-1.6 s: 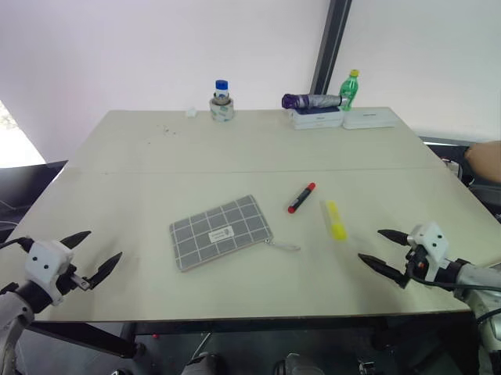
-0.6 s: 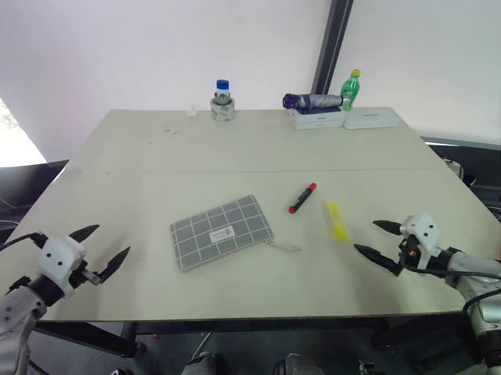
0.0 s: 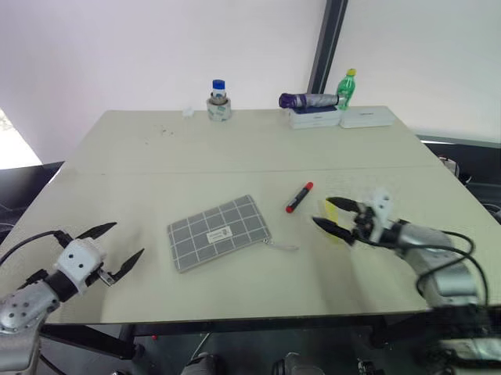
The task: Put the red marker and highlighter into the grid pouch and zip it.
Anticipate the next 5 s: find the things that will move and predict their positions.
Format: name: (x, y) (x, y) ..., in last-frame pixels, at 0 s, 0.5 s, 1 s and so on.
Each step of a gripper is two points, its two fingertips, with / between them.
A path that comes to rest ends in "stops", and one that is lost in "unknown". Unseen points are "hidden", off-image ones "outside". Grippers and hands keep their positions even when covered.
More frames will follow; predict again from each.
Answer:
gray grid pouch: (221, 233) (220, 232) (219, 232) (219, 230) (216, 230) (213, 230) (208, 230) (199, 230) (192, 231) stops
yellow highlighter: (336, 221) (336, 221) (336, 221) (336, 221) (336, 221) (336, 221) (336, 221) (336, 221) (326, 217) (330, 219) (330, 219)
left gripper: (117, 223)/(144, 248) (140, 226)/(158, 254) (163, 229)/(171, 260) (176, 228)/(179, 261) (175, 228)/(177, 261) (174, 227)/(175, 260) (176, 227)/(177, 259) (177, 227)/(179, 259) (175, 253)/(177, 288) (121, 240)/(122, 273) (149, 227)/(149, 259)
right gripper: (326, 198)/(312, 217) (300, 207)/(293, 221) (275, 215)/(274, 225) (264, 216)/(267, 225) (263, 213)/(267, 223) (262, 210)/(266, 221) (250, 200)/(254, 217) (240, 199)/(243, 218) (252, 198)/(257, 218) (256, 198)/(261, 217) (253, 200)/(257, 219)

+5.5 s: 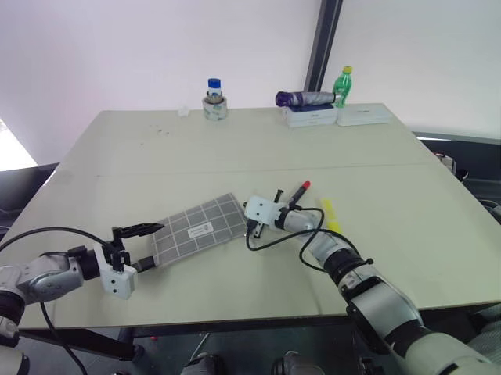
gray grid pouch: (200, 229) (200, 229) (194, 232) (193, 230) (191, 226) (198, 227) (200, 227) (210, 222) (219, 210) (216, 209) (211, 209)
left gripper: (165, 225)/(165, 257) (169, 226)/(168, 258) (173, 226)/(172, 258) (179, 246)/(177, 248) (174, 242)/(173, 246) (182, 244)/(181, 248) (185, 243)/(183, 247) (196, 235)/(195, 240) (208, 221)/(208, 226) (206, 219)/(205, 224) (200, 220)/(200, 225)
right gripper: (243, 204)/(247, 223) (247, 194)/(250, 214) (235, 202)/(239, 221) (236, 203)/(240, 221) (269, 175)/(250, 198) (253, 220)/(234, 241) (243, 227)/(235, 233) (228, 234)/(225, 237) (209, 234)/(207, 240) (236, 213)/(232, 217) (291, 185)/(281, 185)

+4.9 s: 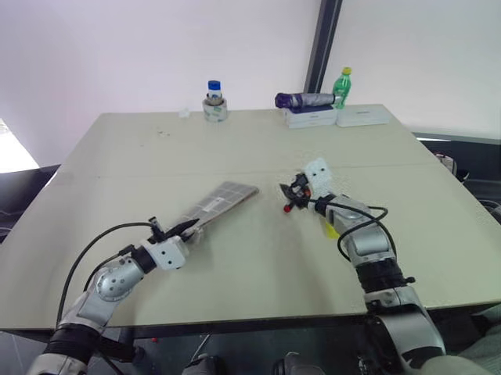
gray grid pouch: (211, 209) (211, 211) (213, 211) (215, 212) (217, 211) (221, 203) (225, 202) (228, 205) (231, 209) (235, 211) (231, 209)
yellow highlighter: (330, 219) (330, 219) (330, 219) (331, 219) (321, 209) (290, 196) (270, 213) (263, 215) (250, 221) (241, 213) (234, 205)
left gripper: (200, 219)/(200, 224) (201, 224)/(200, 230) (201, 223)/(201, 228) (203, 224)/(202, 230) (203, 223)/(203, 228) (204, 215)/(204, 220) (208, 215)/(207, 220) (211, 219)/(210, 224) (214, 222)/(213, 227) (222, 223)/(220, 227) (218, 213)/(217, 218)
right gripper: (287, 184)/(279, 184) (307, 185)/(290, 190) (349, 219)/(317, 226) (339, 218)/(320, 224) (325, 211)/(319, 217) (299, 197)/(292, 208) (282, 212)/(276, 225) (273, 212)/(269, 226) (255, 213)/(255, 227) (250, 206)/(250, 219) (244, 187)/(240, 230)

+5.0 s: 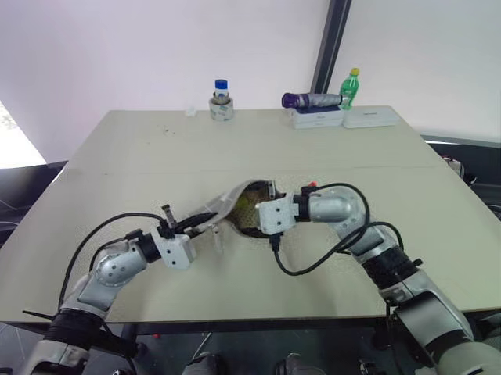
gray grid pouch: (231, 209) (213, 198) (207, 199) (208, 198) (209, 199) (210, 198) (211, 197) (213, 197) (223, 207) (233, 215) (233, 214)
red and black marker: (301, 198) (305, 199) (297, 198) (297, 198) hidden (291, 192) (286, 193) (262, 198) (252, 203) (243, 219) hidden
left gripper: (218, 213)/(217, 218) (191, 208)/(191, 213) (185, 211)/(185, 216) (187, 210)/(187, 215) (188, 211)/(188, 216) (189, 210)/(189, 215) (191, 209)/(191, 214) (193, 208)/(193, 213) (204, 217)/(203, 222) (219, 223)/(217, 228) (214, 220)/(212, 226)
right gripper: (244, 187)/(240, 230) (291, 162)/(272, 194) (326, 207)/(294, 219) (322, 196)/(291, 205) (312, 193)/(283, 197) (301, 193)/(287, 195) (292, 192)/(288, 196) (274, 194)/(273, 202) (258, 196)/(257, 206) (244, 205)/(241, 221) (253, 164)/(246, 207)

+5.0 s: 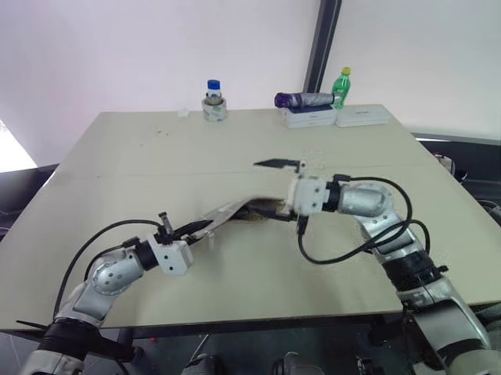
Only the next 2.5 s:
gray grid pouch: (233, 214) (240, 213) stops
left gripper: (214, 220)/(212, 226) (222, 217)/(221, 222) (222, 215)/(221, 220) (219, 215)/(218, 223) (213, 215)/(214, 227) (198, 202)/(204, 229)
right gripper: (253, 164)/(246, 207) (253, 241)/(242, 273) (222, 227)/(204, 254) (248, 226)/(239, 240) (284, 221)/(278, 230) (310, 213)/(302, 227)

